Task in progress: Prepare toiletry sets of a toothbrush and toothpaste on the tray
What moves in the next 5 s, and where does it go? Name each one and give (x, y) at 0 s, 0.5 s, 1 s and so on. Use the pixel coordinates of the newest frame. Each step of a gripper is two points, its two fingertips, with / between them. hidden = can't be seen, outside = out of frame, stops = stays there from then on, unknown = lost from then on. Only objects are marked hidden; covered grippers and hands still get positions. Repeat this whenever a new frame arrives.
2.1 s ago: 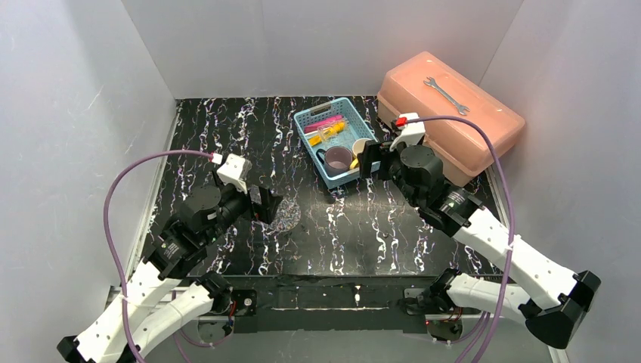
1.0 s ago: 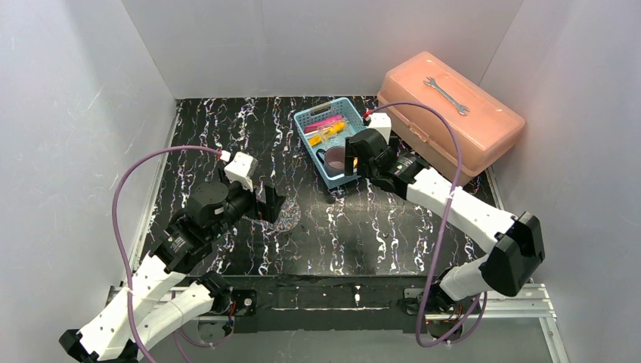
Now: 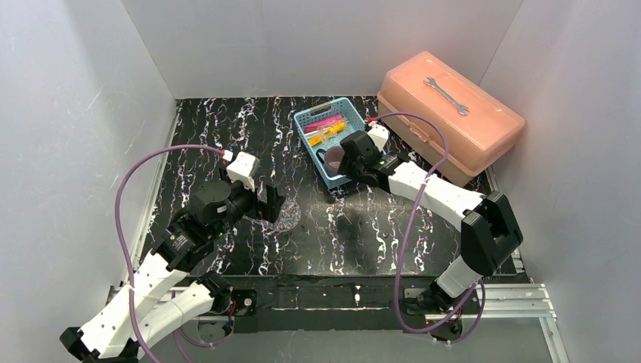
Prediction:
blue plastic basket: (337, 142) (337, 142) (337, 142) (337, 142) (335, 142) (330, 143) (318, 145) (303, 152) (303, 155) (304, 159) (305, 162)
purple mug: (338, 160) (338, 160) (338, 160) (338, 160) (338, 160) (335, 160) (330, 160) (325, 163) (327, 165) (330, 166) (332, 167)
pink toothpaste tube: (322, 124) (322, 124) (322, 124) (322, 124) (320, 124) (313, 125) (299, 131) (280, 145) (277, 152) (275, 159) (274, 165)
yellow toothpaste tube: (327, 133) (327, 133) (327, 133) (327, 133) (325, 133) (319, 134) (306, 139) (289, 151) (288, 156) (287, 161) (287, 167)
robot's right gripper: (343, 167)/(358, 173) (337, 174)/(352, 180) (335, 173)/(350, 179) (336, 173)/(346, 178) (337, 173)/(347, 177) (337, 173)/(347, 176) (337, 174)/(347, 174) (338, 176)/(347, 174) (350, 174)/(356, 172) stops

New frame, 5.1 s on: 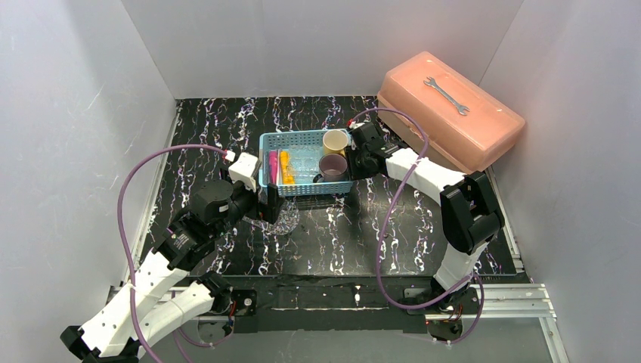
blue plastic basket: (306, 162) (309, 162) (313, 162) (323, 158) stops
purple mug: (333, 167) (335, 167) (339, 167) (349, 164) (349, 164) (349, 163) (349, 163) hidden (350, 162) stops
yellow mug: (335, 142) (338, 143) (342, 143) (353, 140) stops
pink toothpaste tube: (273, 166) (276, 168) (279, 167) (290, 161) stops
yellow toothpaste tube: (286, 167) (289, 168) (293, 167) (303, 161) stops
robot's left gripper: (255, 182)/(283, 196) (255, 182)/(283, 196) (255, 182)/(283, 196) (255, 182)/(283, 196) (255, 182)/(283, 196) (255, 182)/(283, 196) (255, 182)/(284, 196) (256, 183)/(284, 197) (246, 181)/(276, 192) (218, 180)/(252, 183) (207, 180)/(242, 181)
robot's right gripper: (350, 177)/(359, 175) (355, 175)/(356, 175) (364, 175)/(366, 175) (370, 174)/(371, 174) (369, 171)/(371, 171) (368, 170)/(373, 170) (366, 165)/(379, 166) (349, 164)/(365, 162) (304, 192)/(319, 185) (283, 216)/(296, 208) (272, 222)/(285, 213)

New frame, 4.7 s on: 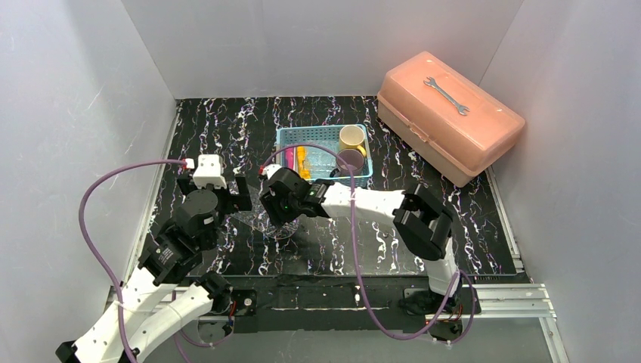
clear textured oval tray: (256, 212) (256, 212) (256, 212) (263, 213) (270, 214) stops
robot's right gripper: (272, 221)/(285, 212) (273, 224)/(285, 215) (274, 226)/(286, 218) (283, 230)/(294, 221) (296, 234)/(306, 225) (299, 232)/(310, 222) (279, 218)/(291, 209) (280, 222)/(293, 211) (281, 226)/(295, 214) (285, 233)/(298, 220) (295, 235)/(308, 222)

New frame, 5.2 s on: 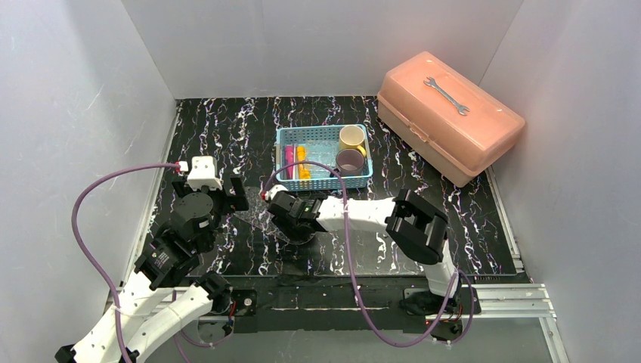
clear textured oval tray: (274, 217) (281, 219) (299, 223) (322, 225) stops
robot's left gripper: (205, 180)/(241, 181) (206, 180)/(241, 181) (206, 180)/(241, 180) (207, 180)/(242, 181) (217, 184)/(251, 185) (245, 190)/(276, 193) (266, 198)/(295, 202) (271, 192)/(299, 199) (260, 191)/(289, 200) (251, 187)/(281, 195) (251, 187)/(281, 195)
robot's right gripper: (296, 235)/(309, 222) (307, 236)/(321, 223) (334, 234)/(350, 224) (360, 232)/(378, 226) (363, 231)/(382, 226) (361, 214)/(379, 211) (349, 175)/(368, 172) (334, 149)/(351, 148) (332, 152)/(344, 150) (336, 162)/(346, 160) (341, 170)/(350, 166)

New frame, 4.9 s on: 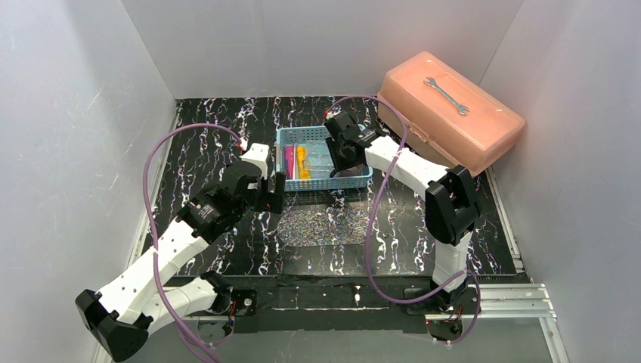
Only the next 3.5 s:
purple mug: (350, 162) (350, 162) (350, 163) (350, 163) (350, 161) (347, 162) (332, 170) (313, 191)
robot's left gripper: (251, 187)/(281, 195) (251, 187)/(281, 195) (251, 187)/(281, 195) (251, 187)/(281, 195) (251, 187)/(281, 195) (248, 186)/(279, 193) (236, 183)/(268, 188) (213, 183)/(247, 184)
robot's right gripper: (339, 167)/(349, 164) (341, 171)/(350, 167) (341, 173)/(347, 170) (343, 170)/(343, 170) (346, 159)/(346, 159) (340, 161)/(340, 161) (323, 175)/(323, 175) (306, 199)/(306, 199)

